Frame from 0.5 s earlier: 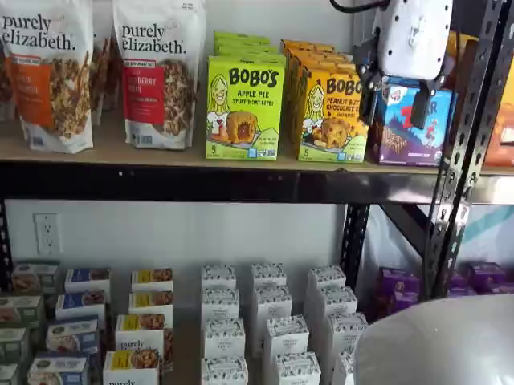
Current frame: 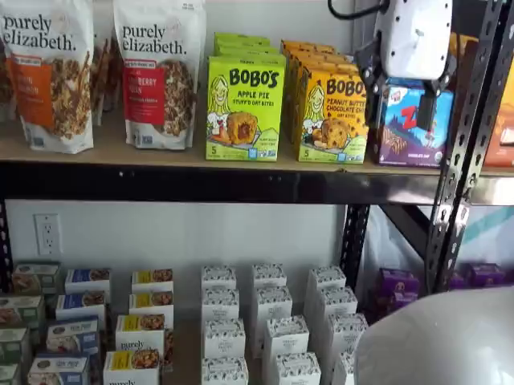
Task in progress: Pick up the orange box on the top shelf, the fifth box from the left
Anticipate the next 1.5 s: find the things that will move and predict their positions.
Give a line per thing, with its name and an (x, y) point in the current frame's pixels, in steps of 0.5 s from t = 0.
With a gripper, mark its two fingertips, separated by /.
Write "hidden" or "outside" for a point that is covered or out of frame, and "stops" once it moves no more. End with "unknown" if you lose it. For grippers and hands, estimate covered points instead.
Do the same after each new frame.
white gripper with black fingers: (371, 125)/(423, 129) (363, 111)/(410, 116) (354, 99)/(397, 106) (344, 95)/(385, 104)

